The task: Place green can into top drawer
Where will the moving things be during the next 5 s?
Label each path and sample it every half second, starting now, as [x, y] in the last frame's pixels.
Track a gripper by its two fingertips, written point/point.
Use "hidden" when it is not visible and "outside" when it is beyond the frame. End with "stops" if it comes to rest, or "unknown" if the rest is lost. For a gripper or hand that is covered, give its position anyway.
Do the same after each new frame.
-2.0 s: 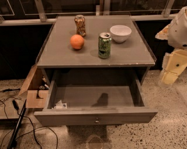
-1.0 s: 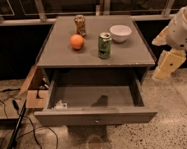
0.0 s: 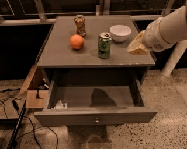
green soda can: [105, 46] [105, 46] [105, 46] [105, 46] [105, 46] [105, 46] [105, 46] [104, 45] [102, 46] [101, 46] [101, 46]
robot gripper with yellow fingers: [129, 52]/[128, 49] [128, 49]/[127, 47] [124, 49]/[123, 47] [117, 51]/[118, 47] [112, 57]/[118, 39] [108, 61]/[117, 32] [103, 60]/[111, 35] [98, 59]/[107, 35] [97, 55]/[103, 37] [97, 53]/[102, 40] [97, 53]/[101, 40]

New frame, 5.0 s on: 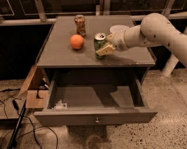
green soda can: [101, 46] [101, 46] [106, 49] [111, 54] [114, 62] [113, 65] [112, 72] [111, 79] [107, 84] [102, 89] [101, 90]
robot gripper with yellow fingers: [97, 53]/[101, 40] [97, 53]/[102, 40] [102, 56]/[107, 42] [107, 61]/[112, 46] [108, 70]/[114, 54] [108, 73]/[114, 57] [107, 80]/[112, 65] [106, 87]/[111, 72] [103, 92]/[108, 78] [98, 96]/[102, 83] [98, 97]/[101, 84]

